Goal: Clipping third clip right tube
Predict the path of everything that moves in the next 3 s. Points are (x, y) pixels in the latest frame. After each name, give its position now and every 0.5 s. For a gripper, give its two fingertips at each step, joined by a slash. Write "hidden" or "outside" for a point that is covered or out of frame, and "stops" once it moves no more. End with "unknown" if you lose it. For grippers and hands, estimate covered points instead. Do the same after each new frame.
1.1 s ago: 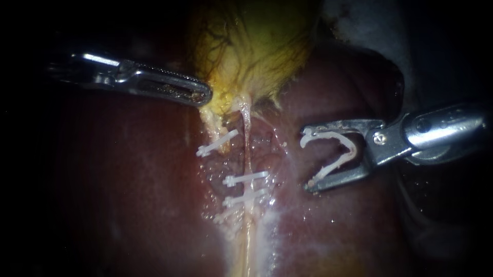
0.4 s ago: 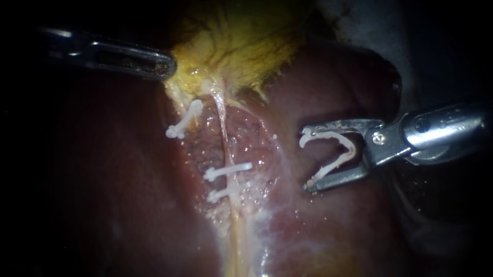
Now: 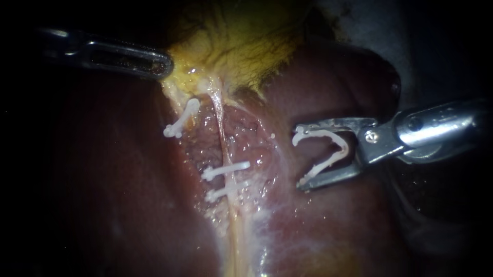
white surgical clip: (322, 152) (297, 145) (276, 142) (254, 144) (235, 146) (226, 144) (222, 132)
right gripper: (294, 129)/(298, 187) (270, 125)/(270, 176) (251, 126)/(249, 169) (232, 131)/(229, 167) (214, 136)/(211, 165) (197, 135)/(202, 161) (193, 122)/(196, 148)

